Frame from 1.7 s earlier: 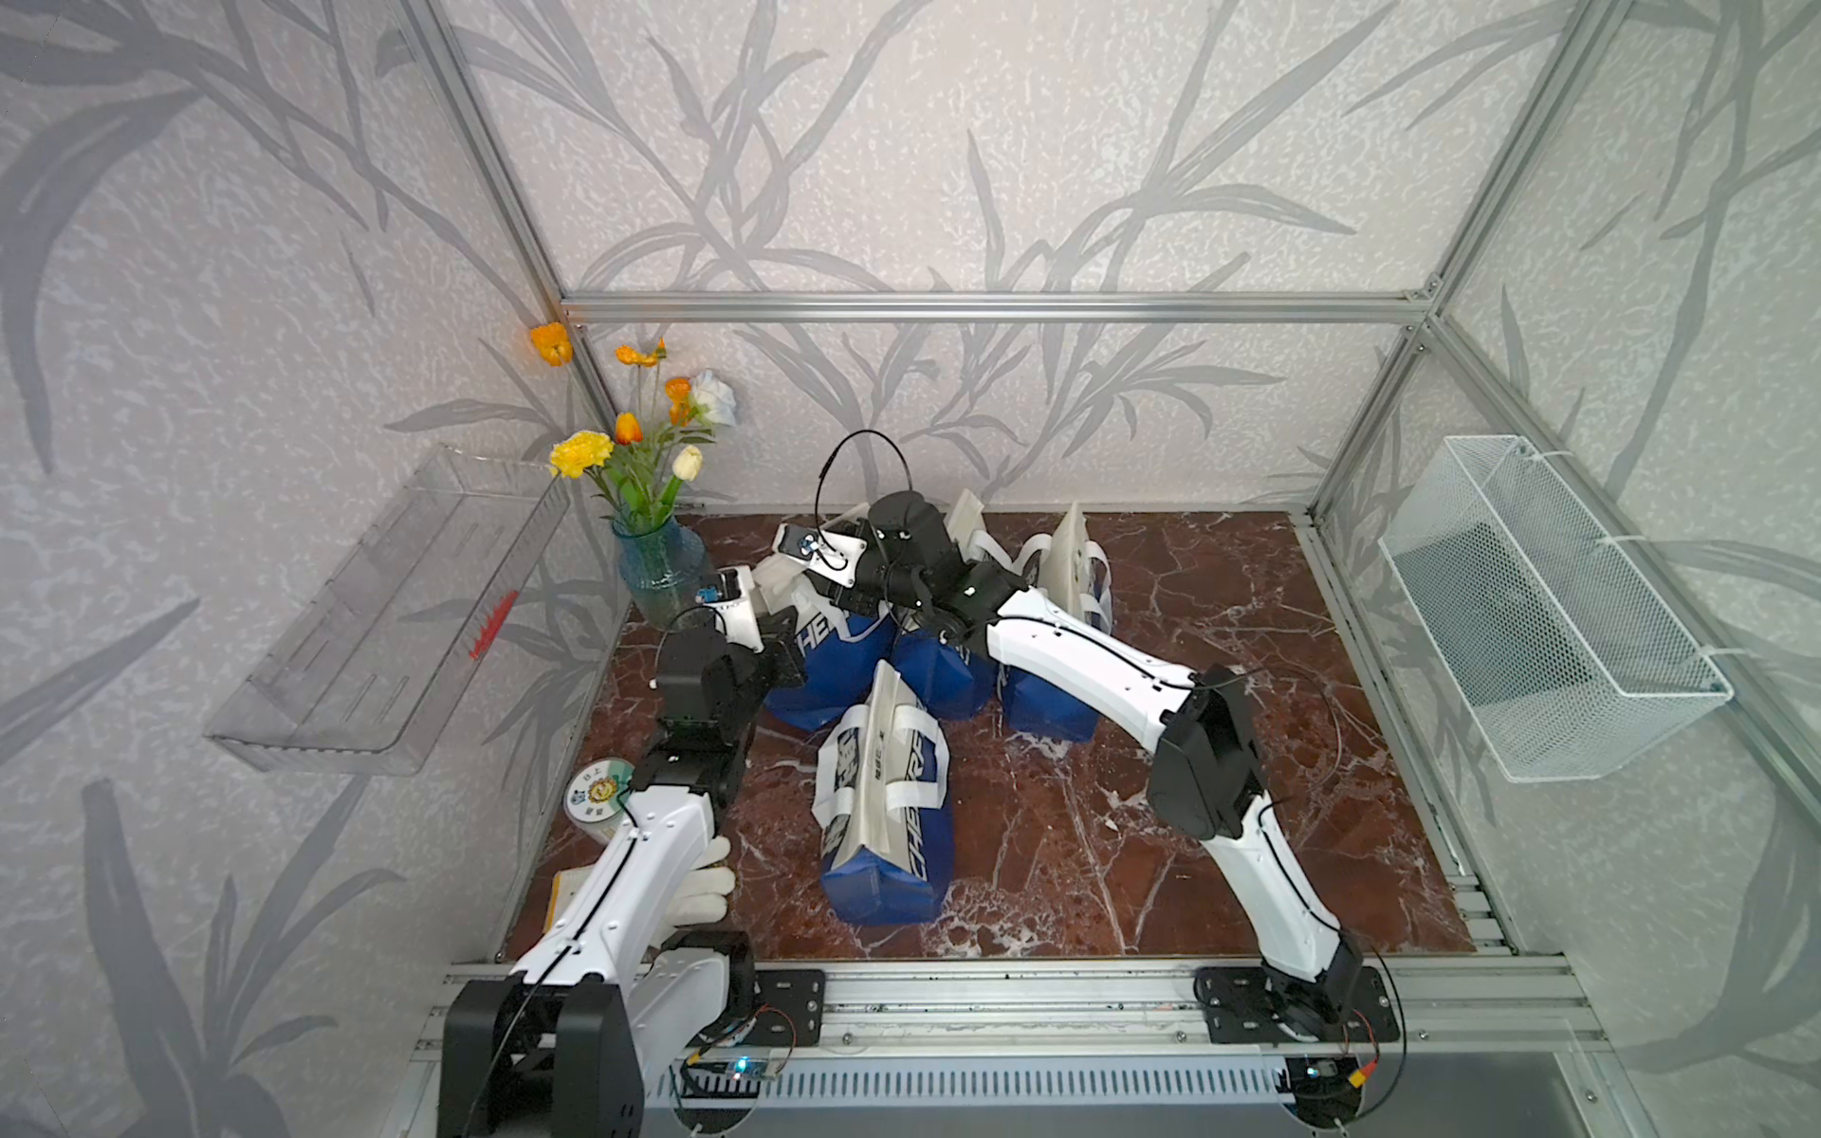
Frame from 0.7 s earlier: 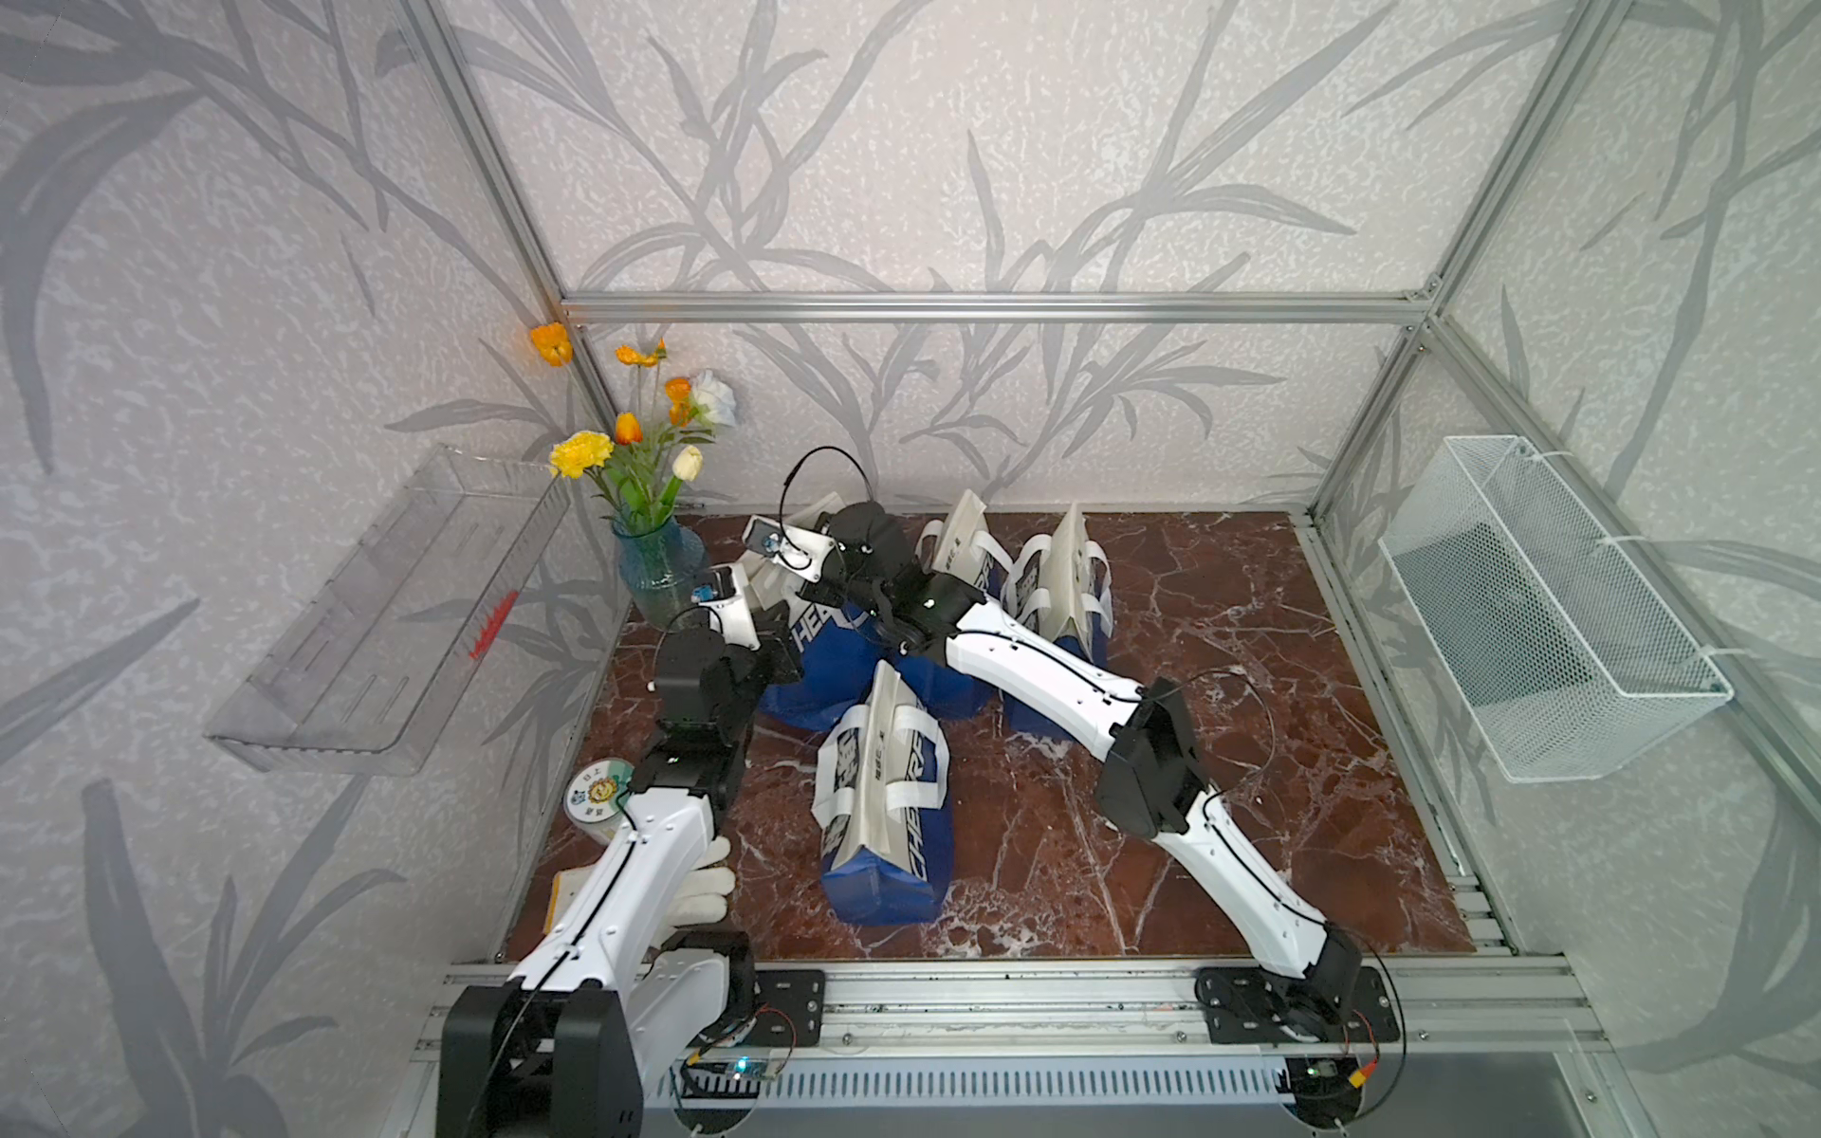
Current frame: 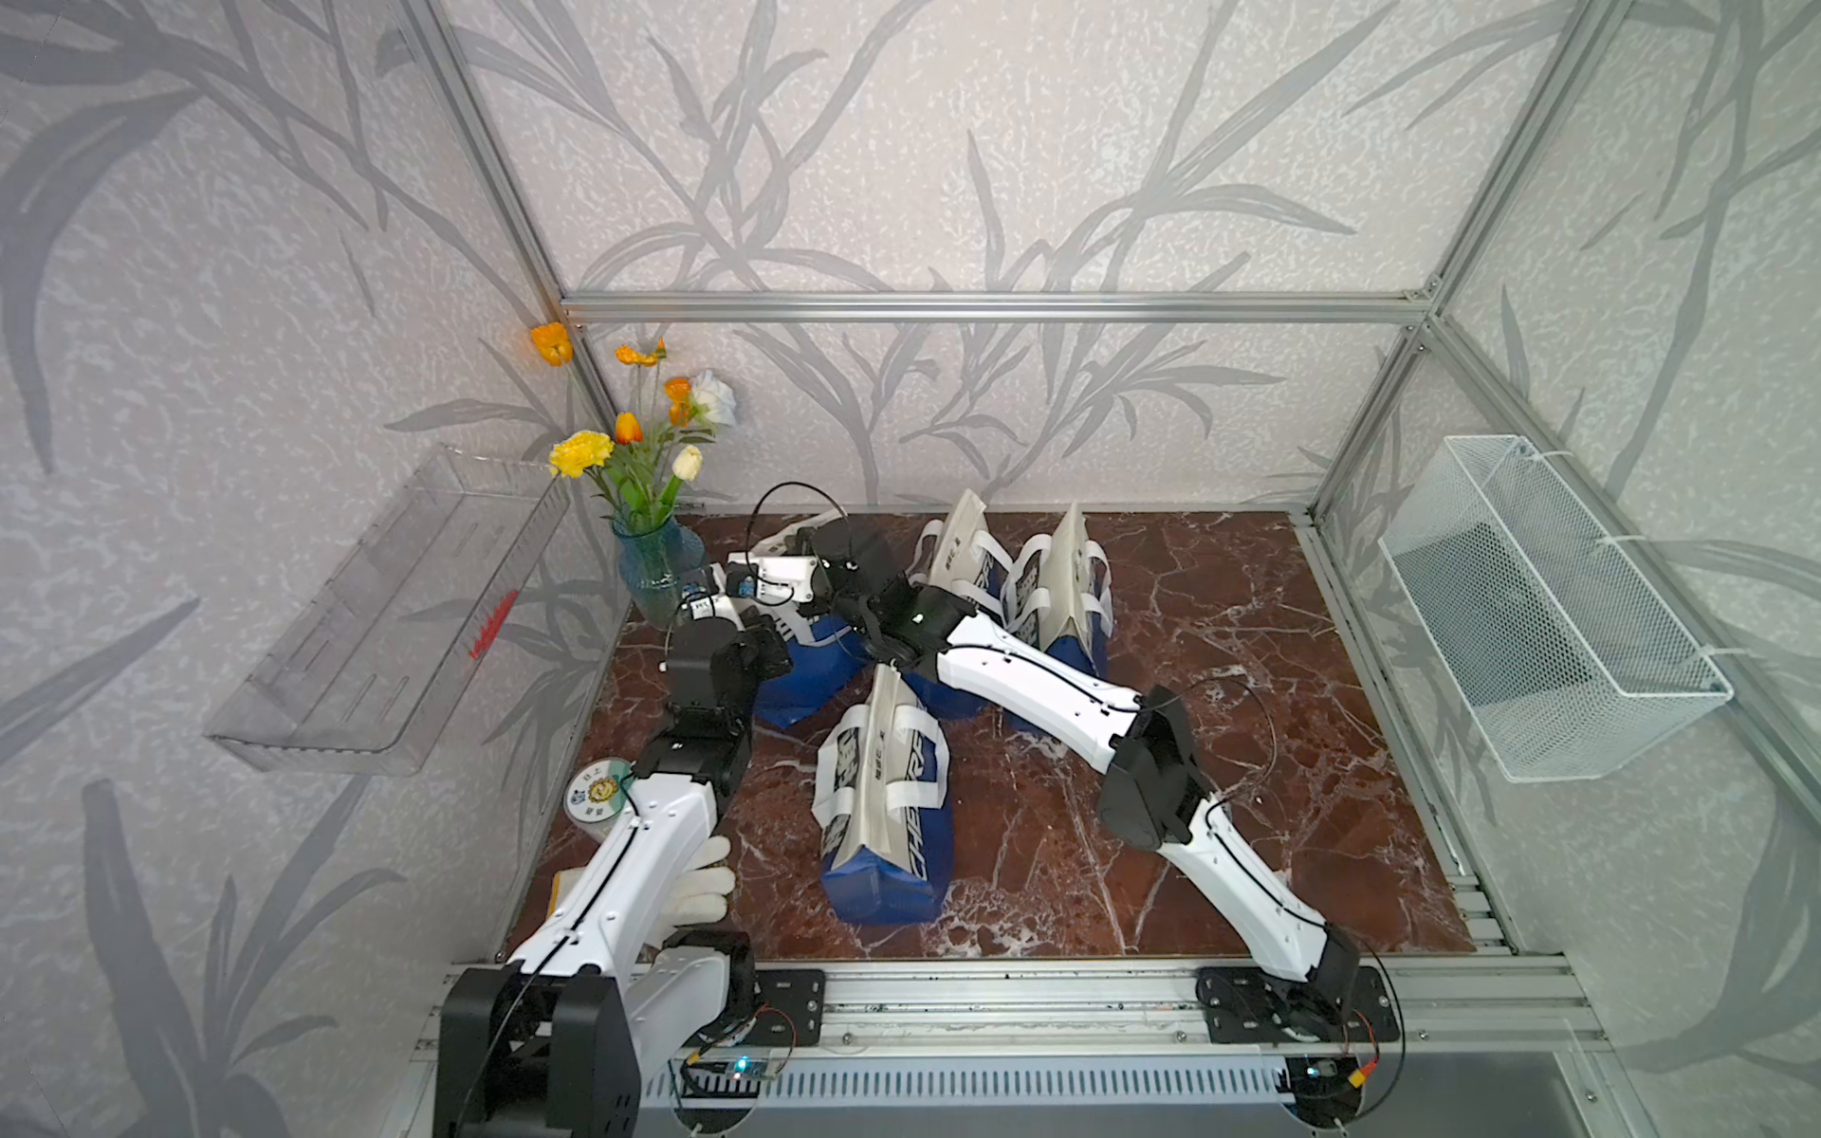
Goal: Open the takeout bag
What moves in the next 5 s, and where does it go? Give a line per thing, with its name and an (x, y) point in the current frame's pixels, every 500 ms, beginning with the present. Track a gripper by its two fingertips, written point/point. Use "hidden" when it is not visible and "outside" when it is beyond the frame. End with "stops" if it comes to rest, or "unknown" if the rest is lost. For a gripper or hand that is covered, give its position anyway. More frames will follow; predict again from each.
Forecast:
right gripper: (782, 606)/(797, 620) (791, 604)/(806, 618) (807, 587)/(821, 601) (814, 578)/(828, 592) (824, 573)/(838, 587) (832, 560)/(847, 575) (820, 558)/(836, 575) (812, 567)/(828, 582) (808, 578)/(822, 592) stops

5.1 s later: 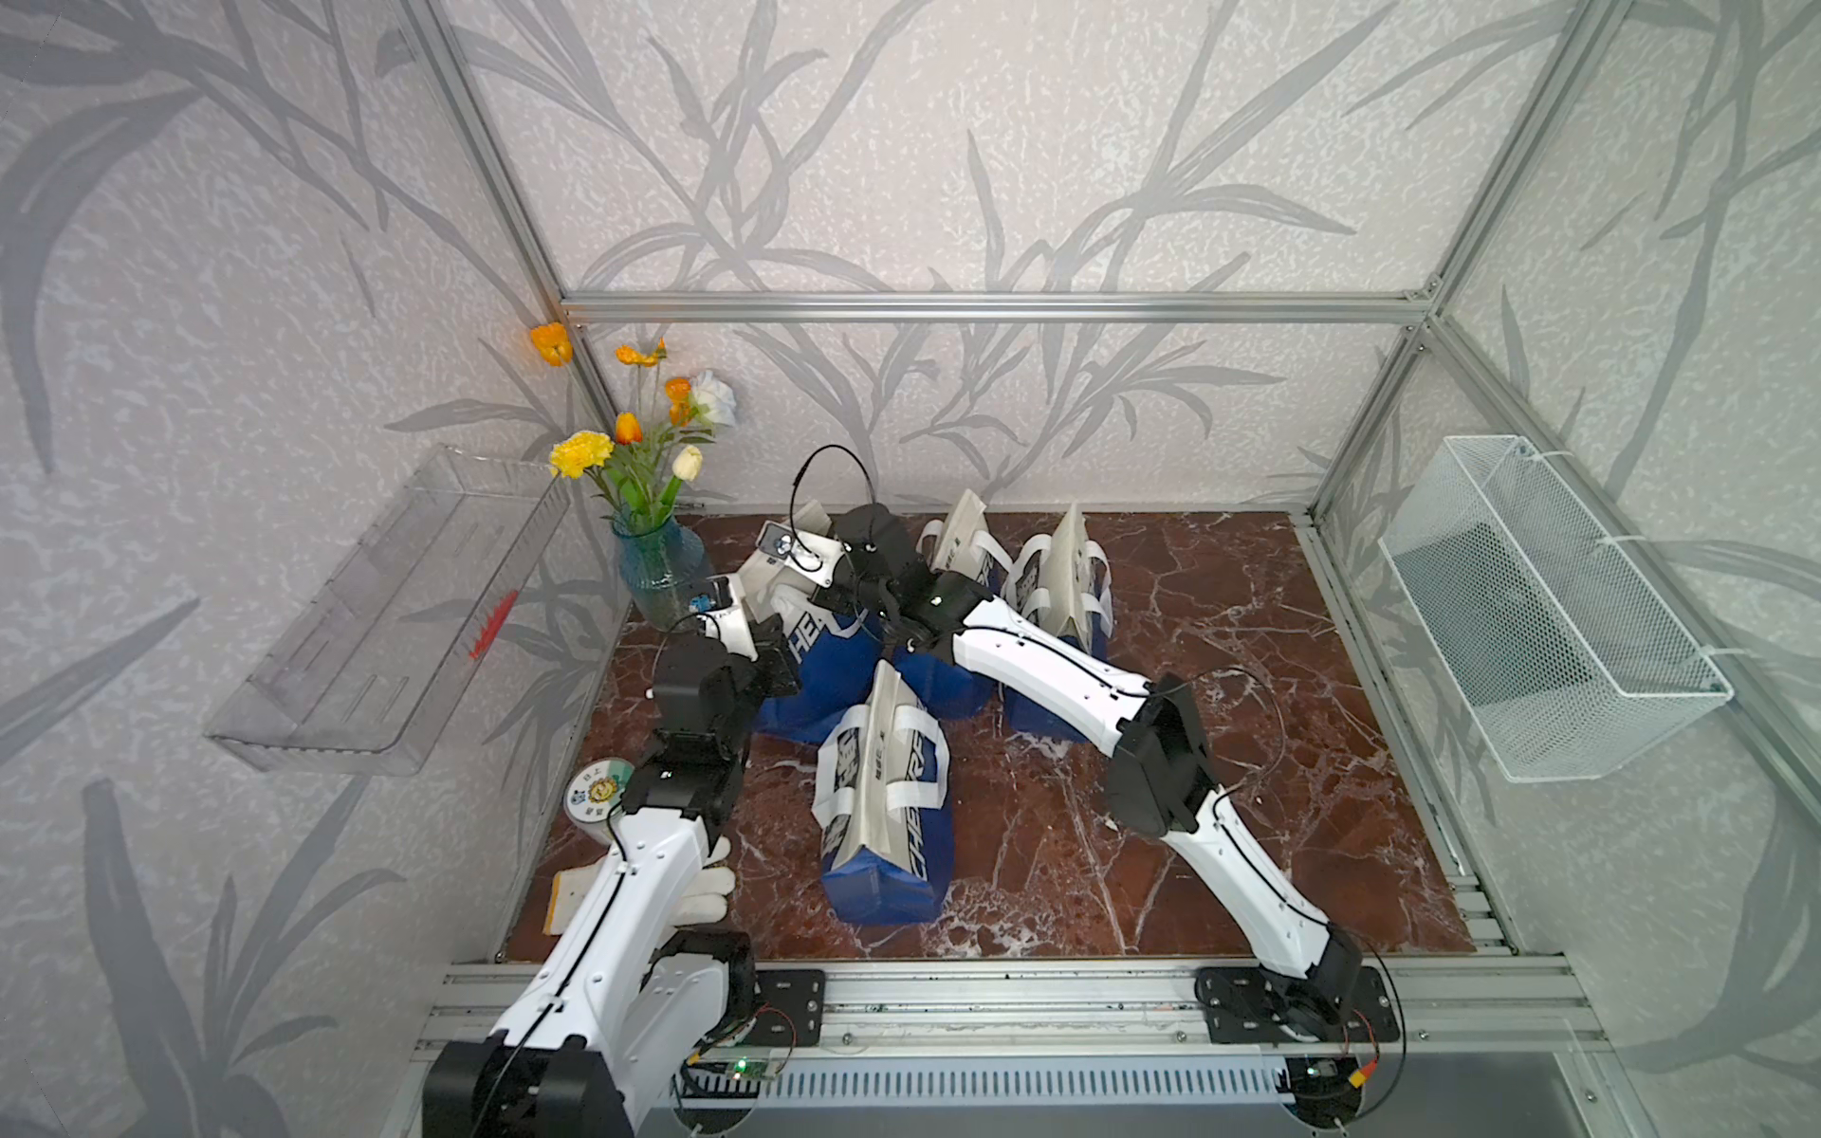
blue and white takeout bag: (811, 632) (814, 635) (817, 636) (815, 634) (814, 634) (812, 632) (807, 628) (786, 619) (741, 612) (744, 599) (767, 570)
right gripper: (802, 592)/(817, 606) (821, 586)/(835, 600) (823, 586)/(839, 600) (805, 592)/(821, 606) (798, 583)/(813, 597) (798, 585)/(812, 599) (802, 591)/(816, 605) (811, 590)/(825, 604) (827, 575)/(841, 589) (891, 593)/(906, 608) (965, 632)/(982, 650)

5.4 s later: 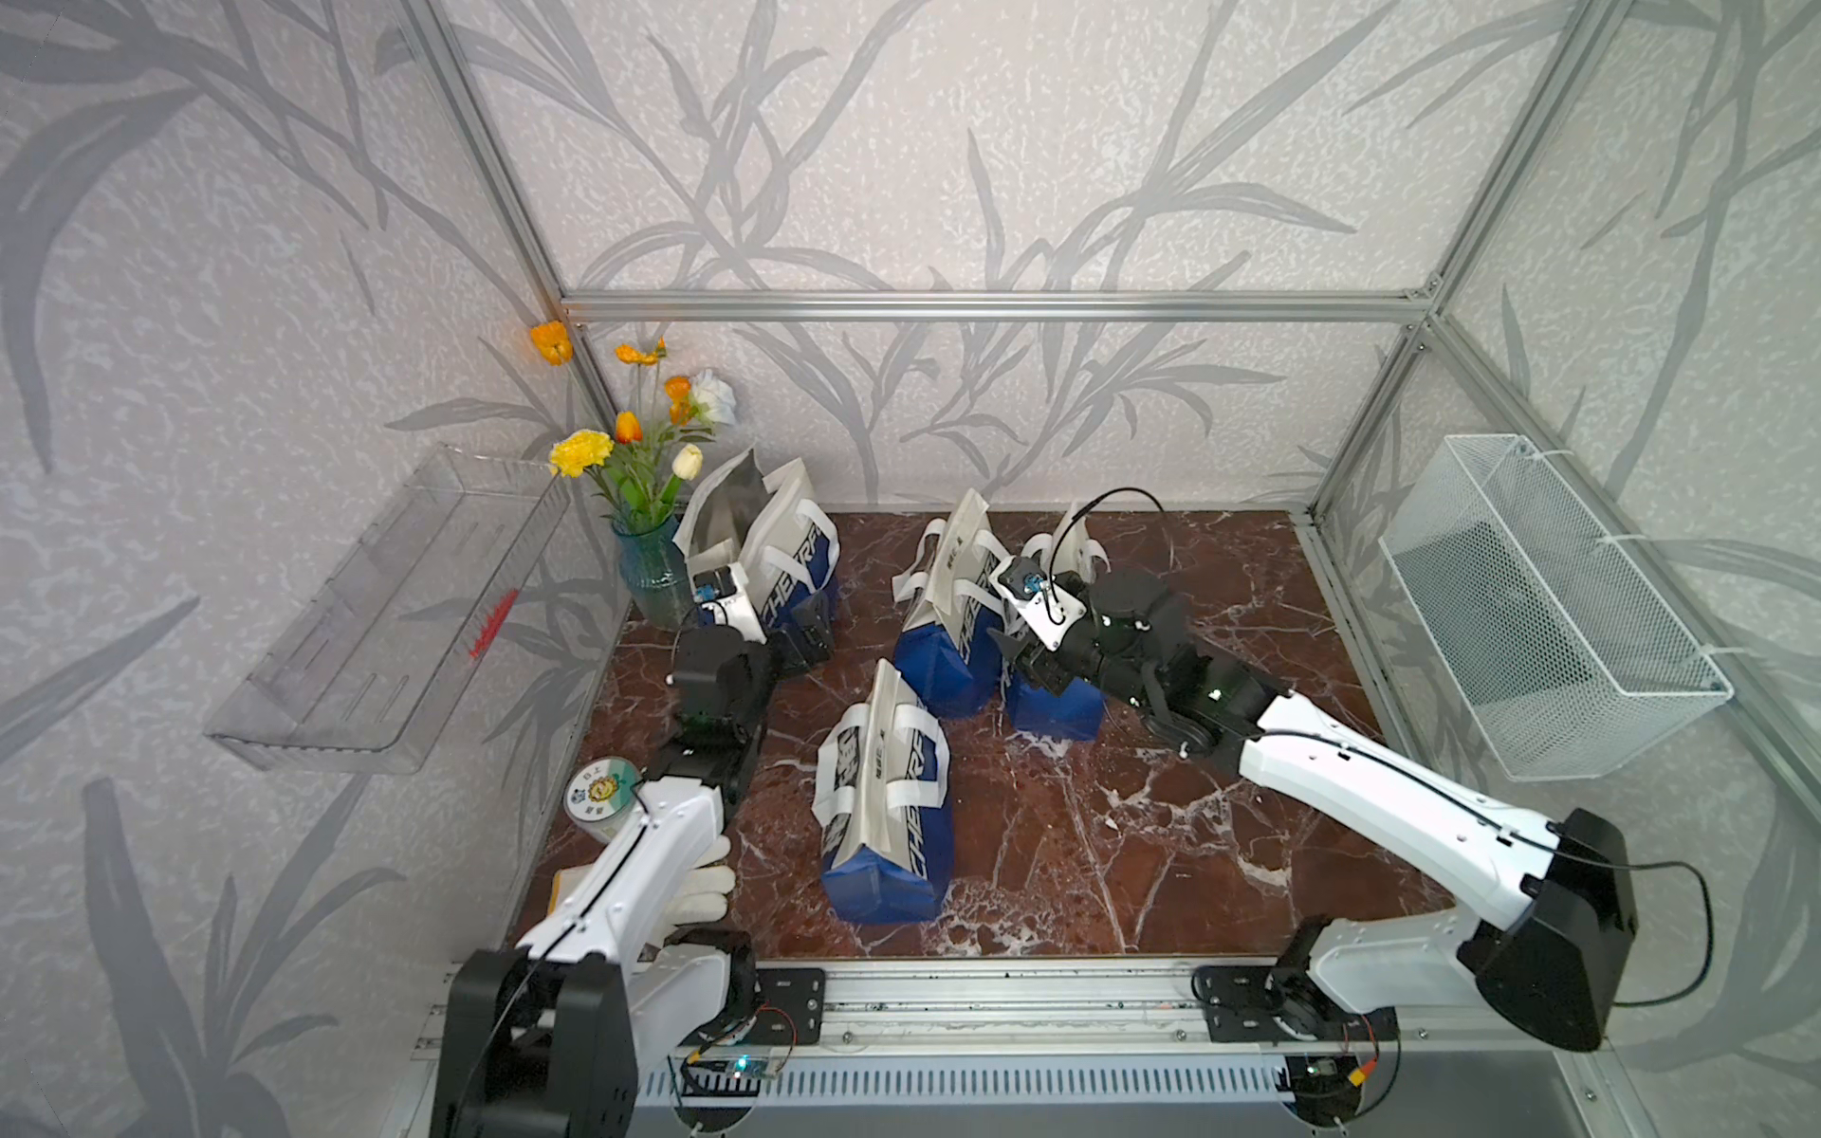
blue and white takeout bag: (950, 612) (950, 612) (950, 612) (950, 612) (950, 612) (952, 608) (958, 581) (960, 543) stops
blue and white takeout bag: (885, 802) (885, 802) (885, 802) (885, 802) (885, 802) (899, 785) (924, 734) (930, 688) stops
left gripper: (791, 606)/(819, 620) (800, 666)/(822, 683) (814, 680)/(837, 717) (848, 684)/(865, 714) (881, 688)/(892, 711) (902, 674)/(911, 694) (916, 629)/(924, 648) (923, 594)/(931, 609) (928, 631)/(938, 648) (936, 715)/(949, 732) (912, 728)/(925, 746)
right gripper: (999, 643)/(1016, 666) (987, 646)/(1007, 669) (1019, 654)/(1041, 680) (1025, 657)/(1047, 684) (1030, 660)/(1053, 689) (1033, 663)/(1056, 691) (1033, 664)/(1056, 692) stops

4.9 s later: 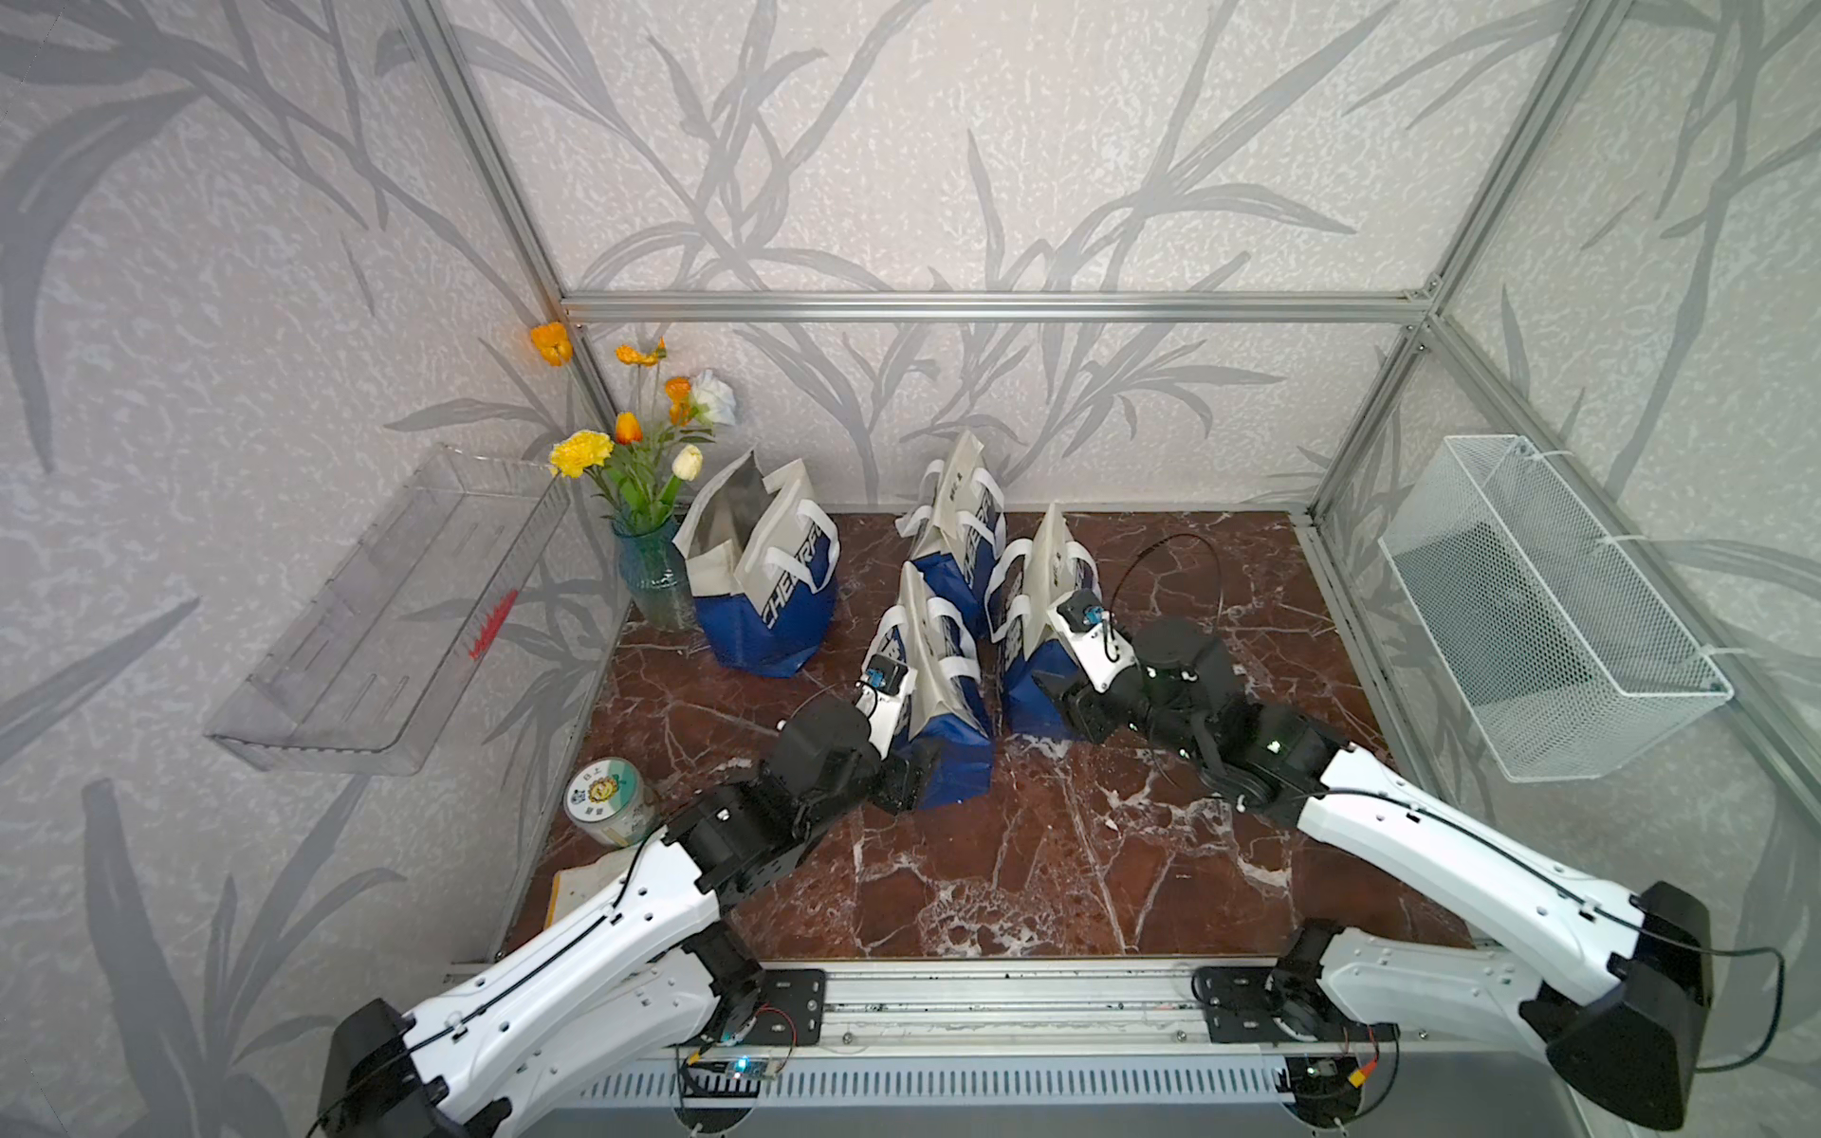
blue and white takeout bag: (928, 688) (915, 656) (914, 645) (916, 646) (916, 646) (913, 645) (911, 644) (914, 643) (918, 640) (927, 630) (930, 629)
left gripper: (925, 740)/(939, 757) (878, 697)/(888, 718) (856, 724)/(871, 739) (874, 754)/(897, 757) (898, 714)/(918, 714) (895, 688)/(925, 681) (890, 679)/(925, 667) (889, 668)/(926, 657) stops
right gripper: (1033, 677)/(1056, 703) (1029, 679)/(1054, 705) (1024, 692)/(1048, 711) (1004, 677)/(1034, 663) (991, 672)/(1030, 615) (1019, 674)/(1058, 607) (1038, 672)/(1084, 610) (1047, 662)/(1097, 604) (1039, 647)/(1089, 591) (1023, 635)/(1063, 578) (998, 653)/(1021, 593)

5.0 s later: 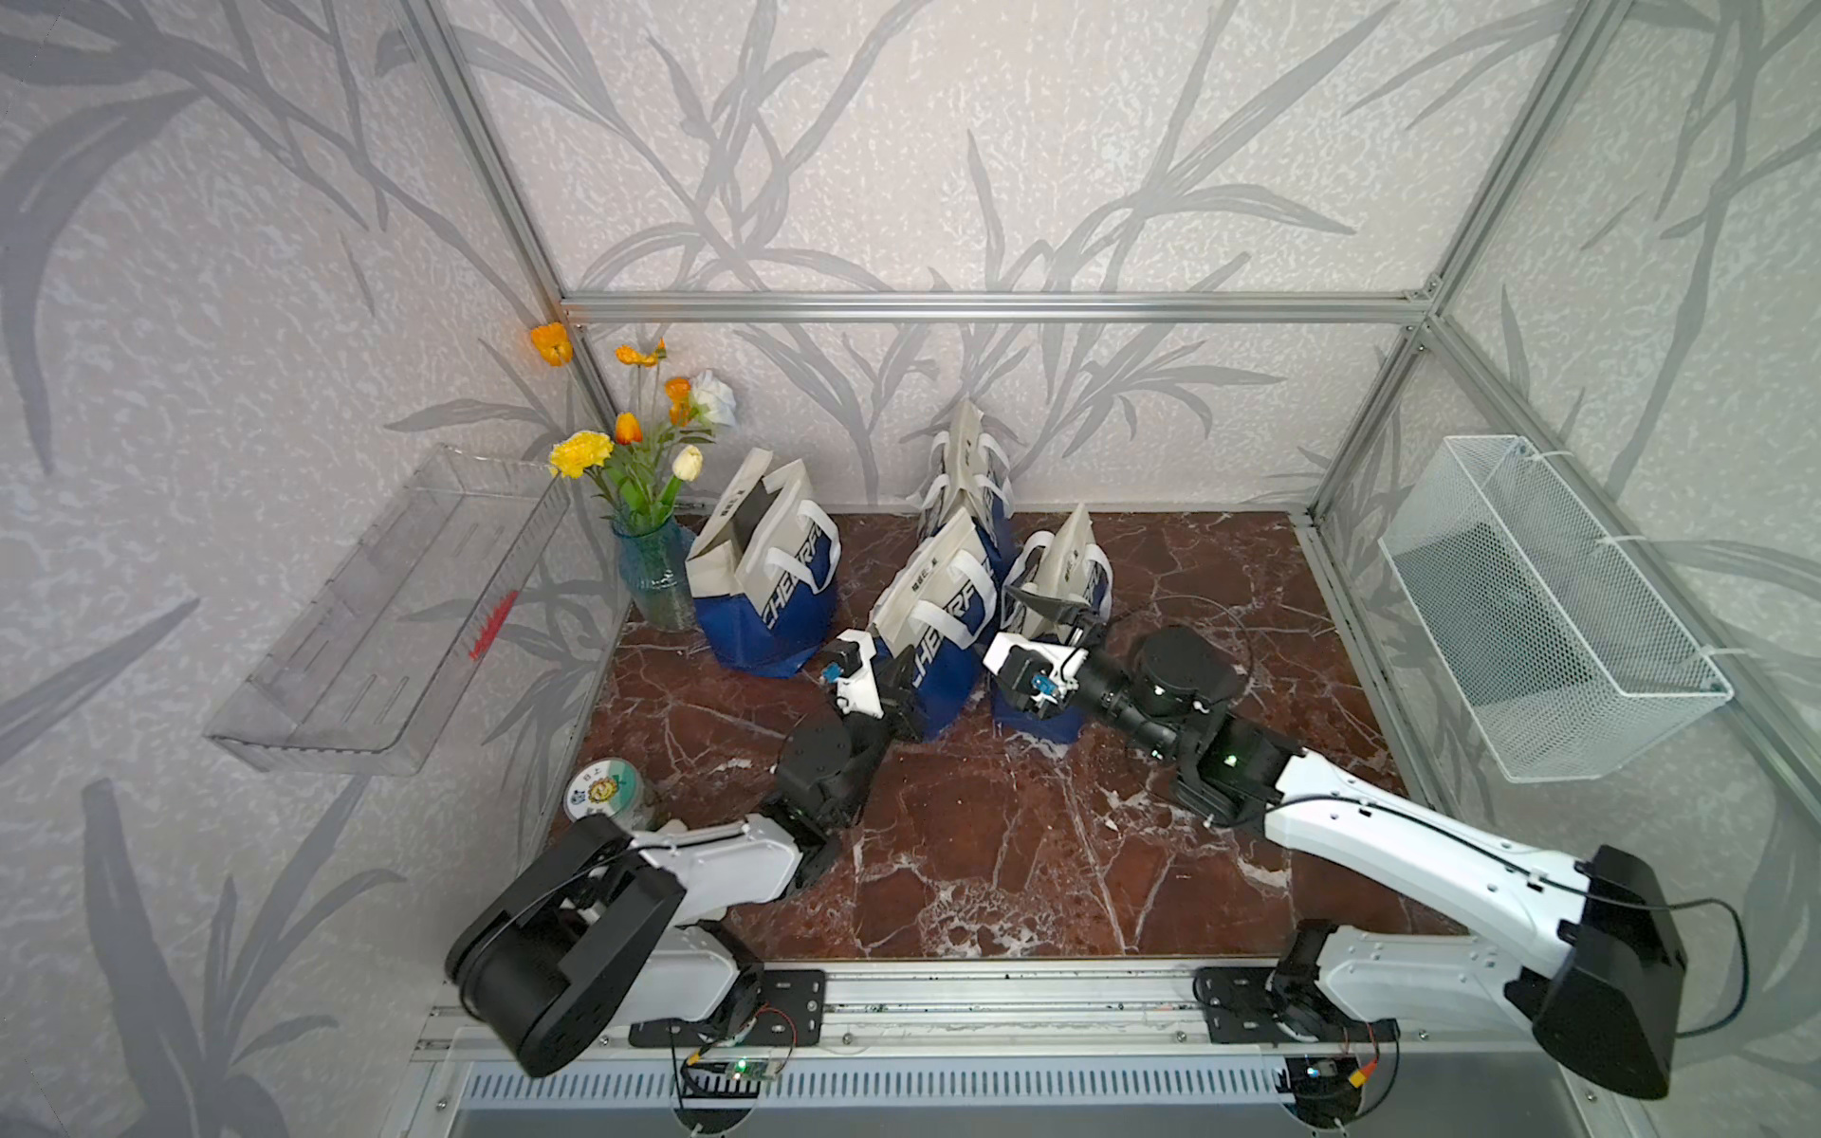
blue and white takeout bag: (930, 629) (888, 643) (885, 672) (878, 669) (877, 668) (877, 675) stops
left gripper: (882, 657)/(916, 649) (834, 671)/(868, 677) (831, 698)/(857, 709) (824, 700)/(851, 711) (816, 704)/(844, 713) (816, 708)/(845, 714) (819, 708)/(847, 714) (826, 692)/(853, 703) stops
right gripper: (996, 654)/(1019, 595) (891, 697)/(902, 646) (859, 692)/(870, 643) (834, 698)/(842, 655) (814, 703)/(819, 667) (822, 696)/(826, 657) (834, 683)/(839, 648) (843, 669)/(851, 639) (848, 671)/(857, 642) (851, 679)/(861, 648) (854, 686)/(865, 654)

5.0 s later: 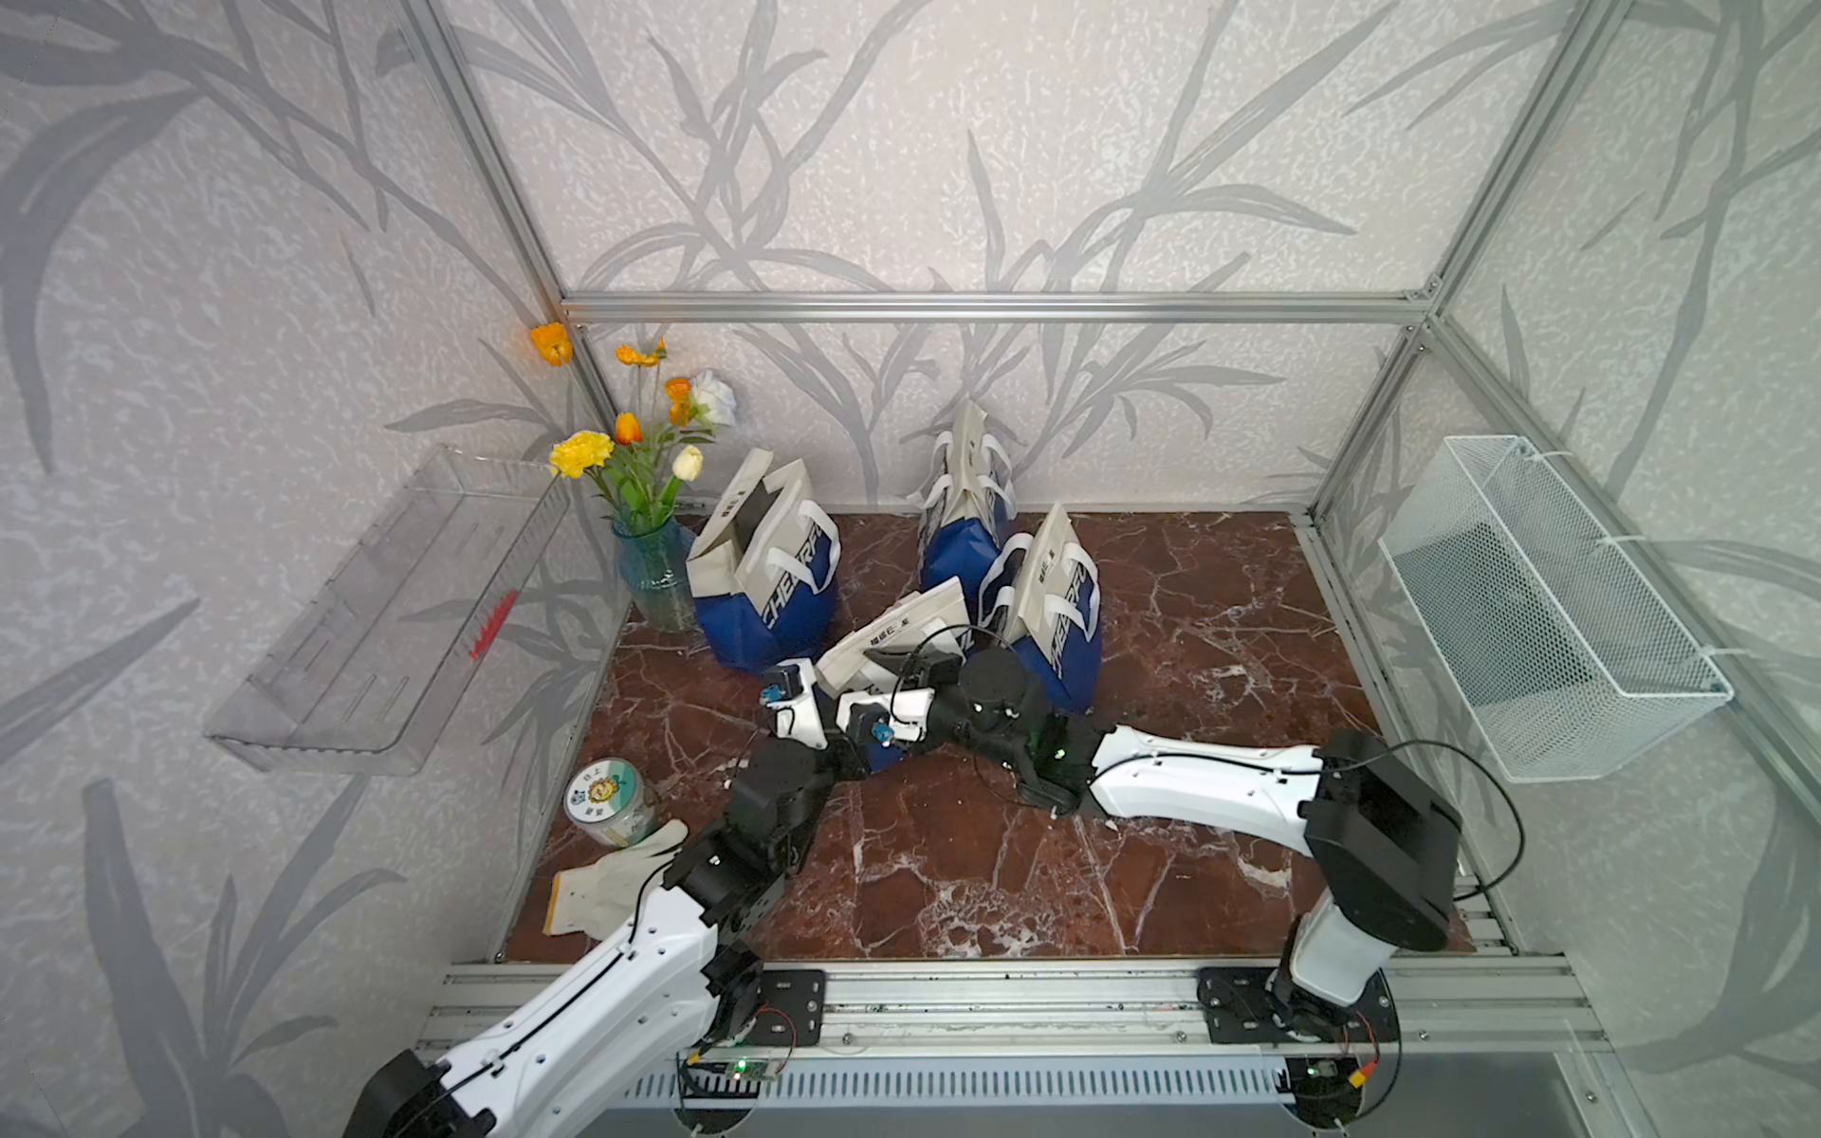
blue and white takeout bag: (891, 674) (876, 669) (848, 657) (868, 671) (868, 674) (873, 680) stops
left gripper: (831, 694)/(859, 703) (814, 688)/(839, 700) (794, 680)/(819, 694) (811, 694)/(839, 700) stops
right gripper: (854, 686)/(865, 654) (822, 694)/(837, 671) (802, 666)/(811, 634) (842, 626)/(862, 598) (868, 666)/(885, 632) (852, 675)/(865, 640) (833, 680)/(842, 648) (812, 680)/(818, 651) (813, 675)/(821, 647) (823, 667)/(832, 640) (834, 657)/(845, 632)

